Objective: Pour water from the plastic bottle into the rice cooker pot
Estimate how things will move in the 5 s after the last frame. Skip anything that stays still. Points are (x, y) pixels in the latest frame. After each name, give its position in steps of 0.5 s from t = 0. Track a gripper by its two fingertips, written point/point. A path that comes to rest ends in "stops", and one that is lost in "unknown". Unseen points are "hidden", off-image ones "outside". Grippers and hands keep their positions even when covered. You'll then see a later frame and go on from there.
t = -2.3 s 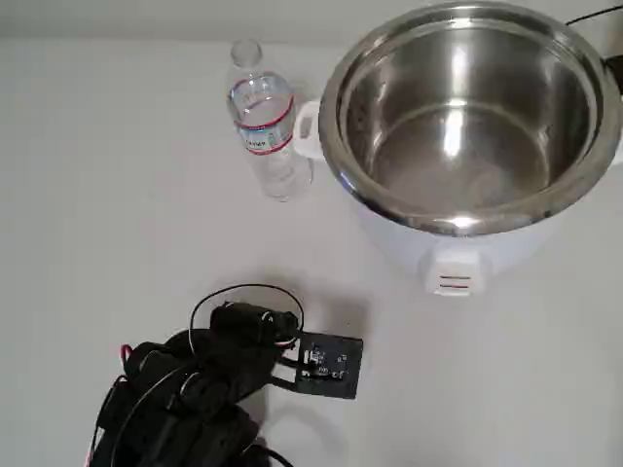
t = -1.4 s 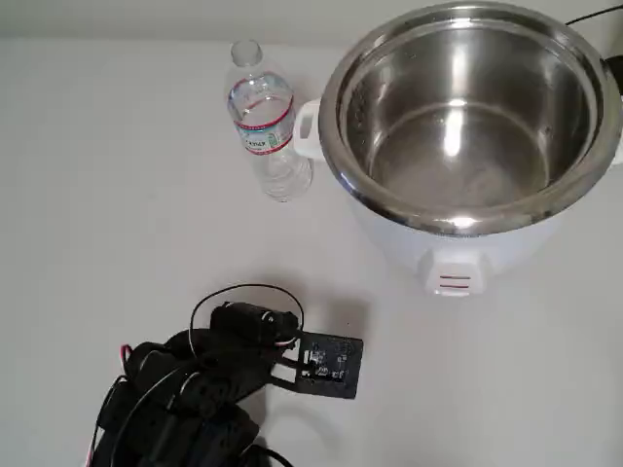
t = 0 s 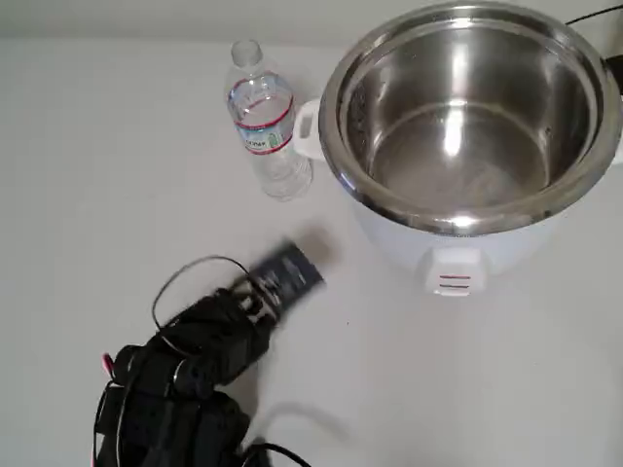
clear plastic water bottle: (269, 125) (269, 125) (269, 125) (274, 121) (278, 114) (253, 55) (285, 33) (341, 24) (356, 14) (356, 20) (357, 23)
gripper: (269, 314)/(265, 310) (259, 222)/(199, 210) (300, 165)/(226, 153) (314, 138)/(250, 129) (304, 126)/(278, 123) (273, 75)/(245, 74) (299, 33)/(266, 17) (312, 26)/outside outside outside outside

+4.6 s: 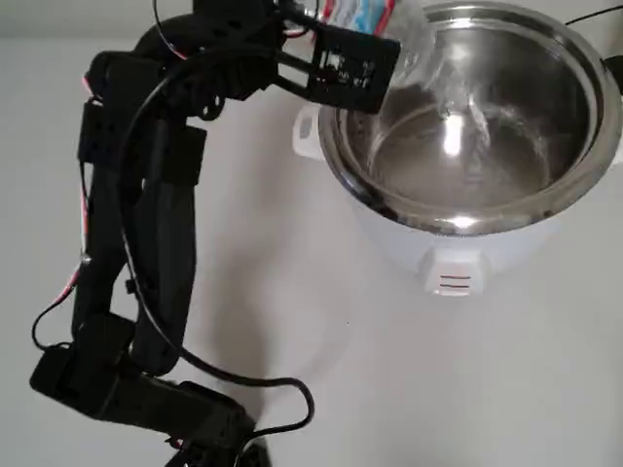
clear plastic water bottle: (356, 21) (358, 23) (359, 24) (359, 25) (365, 31) (375, 37) (382, 34) (359, 13) (302, 46) (240, 94) (237, 119)
gripper: outside outside outside outside outside outside outside outside outside (223, 113)/(194, 111) (256, 149)/(232, 148)

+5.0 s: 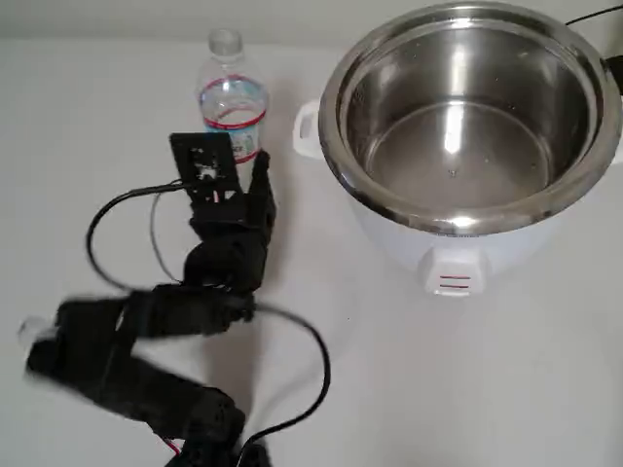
clear plastic water bottle: (237, 119) (260, 123) (273, 122) stops
gripper: (256, 149)/(232, 148) (293, 141)/(260, 138) (310, 132)/(241, 128) (305, 149)/(234, 144) (308, 176)/(233, 163) (315, 196)/(241, 166) (311, 230)/(275, 186) (292, 313)/(293, 312) (298, 323)/(298, 323) stops

